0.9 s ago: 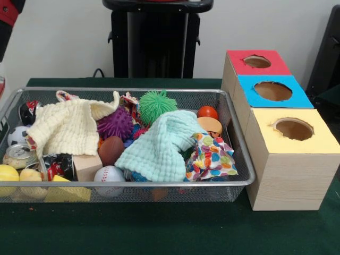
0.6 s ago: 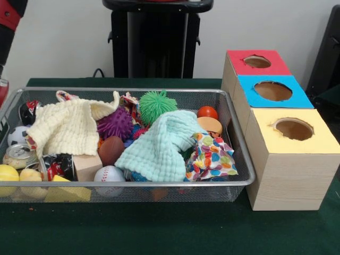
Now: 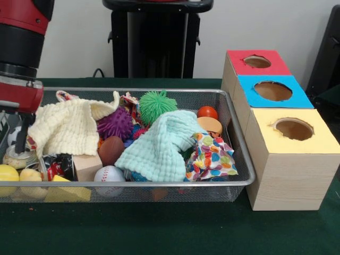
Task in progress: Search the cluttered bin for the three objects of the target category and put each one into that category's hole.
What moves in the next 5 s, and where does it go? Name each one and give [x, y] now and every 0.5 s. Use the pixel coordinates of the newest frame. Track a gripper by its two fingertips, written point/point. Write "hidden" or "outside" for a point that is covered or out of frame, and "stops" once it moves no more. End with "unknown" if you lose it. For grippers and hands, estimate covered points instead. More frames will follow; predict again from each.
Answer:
yellow wedge block: [66, 191] [66, 191] [66, 191] [72, 191] stops
gripper: [9, 152]/outside [33, 153]/[8, 152] [45, 160]/[23, 162] [53, 165]/[32, 167] [67, 171]/[45, 174] [72, 173]/[50, 176] [71, 171]/[47, 174] [68, 171]/[43, 174] [56, 176]/[32, 179] [44, 182]/[20, 185] [45, 182]/[20, 185]

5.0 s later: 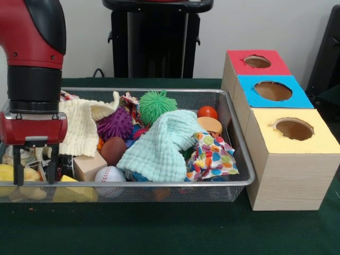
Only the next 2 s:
gripper: [45, 182]/[20, 185] [44, 181]/[20, 183] [31, 174]/[8, 175] [26, 177]/[3, 178] [33, 183]/[10, 185]

